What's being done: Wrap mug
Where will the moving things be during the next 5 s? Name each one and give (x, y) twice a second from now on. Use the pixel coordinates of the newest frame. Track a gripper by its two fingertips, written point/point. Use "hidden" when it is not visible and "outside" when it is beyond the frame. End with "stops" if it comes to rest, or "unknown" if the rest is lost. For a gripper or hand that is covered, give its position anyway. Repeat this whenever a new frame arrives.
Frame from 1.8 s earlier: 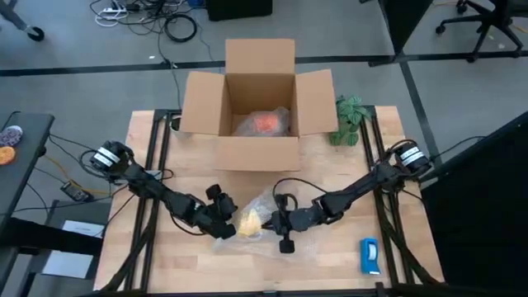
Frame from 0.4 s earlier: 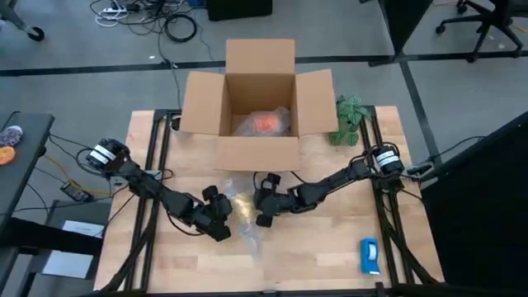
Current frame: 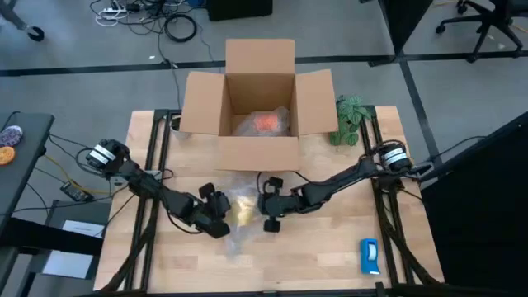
clear bubble wrap sheet: (246, 213) (251, 212) (251, 212) (252, 211) (251, 212) (250, 212) (251, 212) (249, 213) (244, 215) (239, 215) (234, 215)
left gripper: (233, 218)/(231, 220) (232, 219)/(230, 221) (231, 219)/(229, 224) (229, 218)/(224, 230) (231, 211)/(226, 227) (234, 202)/(230, 218) (237, 202)/(233, 217) stops
right gripper: (255, 203)/(255, 208) (300, 196)/(302, 207) (295, 194)/(295, 206) (298, 192)/(298, 205) (284, 208)/(284, 218) (269, 227)/(270, 236) (292, 213)/(294, 225) (280, 200)/(281, 211) (258, 200)/(258, 209) (254, 203)/(254, 210) (251, 206)/(251, 211)

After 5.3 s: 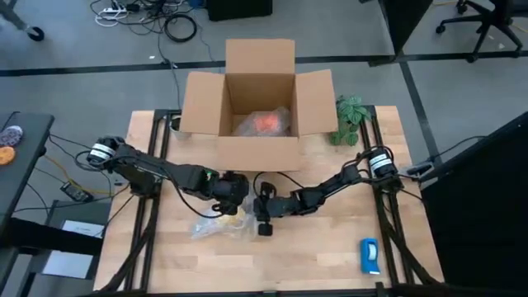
yellow mug: (233, 216) (230, 214) (227, 211) (225, 210) (223, 210) (217, 208) (224, 205) (225, 205) (223, 209) (225, 211) (228, 212)
left gripper: (239, 202)/(235, 214) (245, 203)/(242, 212) (250, 204)/(249, 210) (256, 206)/(255, 210) (255, 207)/(254, 211) (234, 207)/(232, 214) (220, 202)/(219, 213) (220, 198)/(218, 210) (228, 200)/(225, 212) (231, 202)/(228, 212) (232, 204)/(229, 212)
right gripper: (249, 208)/(249, 212) (251, 208)/(251, 212) (253, 208)/(253, 212) (252, 202)/(252, 210) (264, 197)/(264, 205) (297, 195)/(298, 205) (285, 191)/(285, 203) (259, 195)/(259, 203) (242, 198)/(242, 204) (246, 202)/(246, 207) (255, 206)/(255, 210)

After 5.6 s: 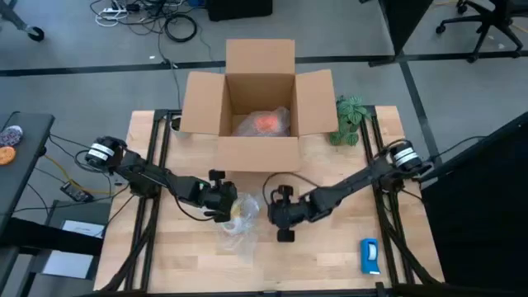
right gripper: (266, 210)/(266, 214) (267, 214)/(266, 219) (267, 218)/(266, 223) (267, 221)/(266, 227) (252, 217)/(252, 224) (238, 214)/(238, 221) (243, 219)/(243, 224) (257, 226)/(256, 231) (270, 226)/(268, 233) (258, 214)/(255, 221) (243, 218)/(242, 224)

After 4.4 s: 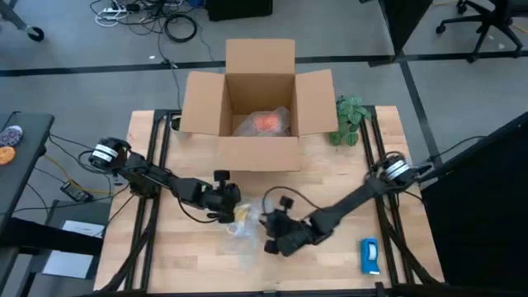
clear bubble wrap sheet: (243, 224) (239, 224) (242, 222) (246, 220) (246, 218) (244, 217) (245, 215) (247, 214) (250, 212) (252, 212) (252, 207)
right gripper: (262, 214)/(259, 220) (242, 216)/(241, 222) (248, 224)/(248, 231) (254, 233)/(254, 240) (255, 231)/(255, 238) (251, 219)/(251, 224) (253, 214)/(253, 218) (254, 204)/(254, 208) (265, 200)/(264, 206) (271, 217)/(269, 224) (264, 214)/(263, 219)

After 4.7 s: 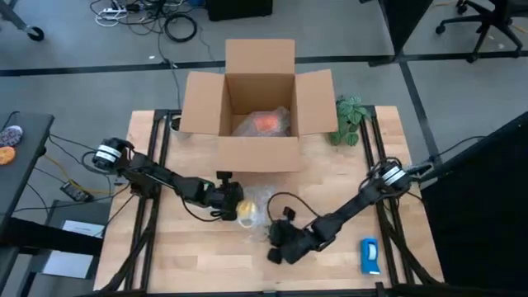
yellow mug: (243, 210) (243, 206) (245, 204) (246, 207) (246, 212) (248, 212) (248, 211) (253, 211) (259, 211) (266, 211) (282, 211)
clear bubble wrap sheet: (252, 211) (251, 204) (253, 200) (254, 203) (250, 209) (255, 209) (254, 208) (255, 208) (262, 209) (268, 210) (283, 211)
left gripper: (241, 202)/(238, 208) (241, 201)/(238, 207) (243, 201)/(240, 207) (245, 202)/(243, 208) (245, 204)/(244, 210) (245, 203)/(244, 209) (245, 202)/(243, 208) (250, 202)/(248, 208) (257, 202)/(256, 208) (265, 202)/(264, 208) (281, 200)/(280, 207)
right gripper: (269, 227)/(267, 234) (261, 205)/(260, 208) (264, 197)/(262, 200) (266, 198)/(265, 201) (259, 203)/(258, 206) (269, 203)/(269, 208) (265, 200)/(265, 206) (261, 199)/(261, 207) (263, 200)/(264, 209) (266, 201)/(266, 211) (275, 206)/(277, 216)

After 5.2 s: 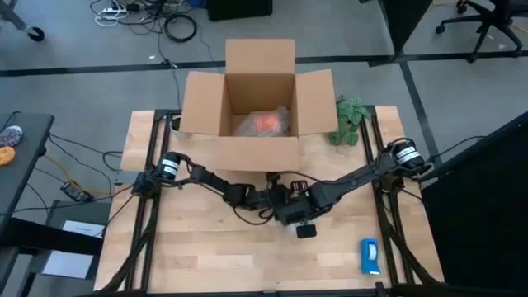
yellow mug: (289, 211) (286, 211) (285, 208) (285, 208) (285, 208) (284, 207) (278, 209) (272, 212) (270, 214) stops
clear bubble wrap sheet: (290, 211) (287, 211) (285, 207) (285, 207) (285, 208) (285, 207) (279, 209) (273, 213) stops
left gripper: (288, 199)/(287, 207) (279, 191)/(277, 204) (273, 201)/(272, 205) (275, 205)/(274, 209) (277, 208)/(276, 212) (278, 208)/(277, 212) (268, 203)/(267, 207) (265, 207)/(265, 211) (269, 211)/(267, 215) stops
right gripper: (279, 208)/(281, 218) (277, 211)/(280, 220) (275, 208)/(276, 217) (274, 208)/(276, 216) (273, 207)/(275, 216) (274, 206)/(276, 214) (270, 206)/(272, 213) (265, 207)/(267, 215) (274, 204)/(276, 214) (291, 199)/(293, 210) (300, 196)/(302, 208)

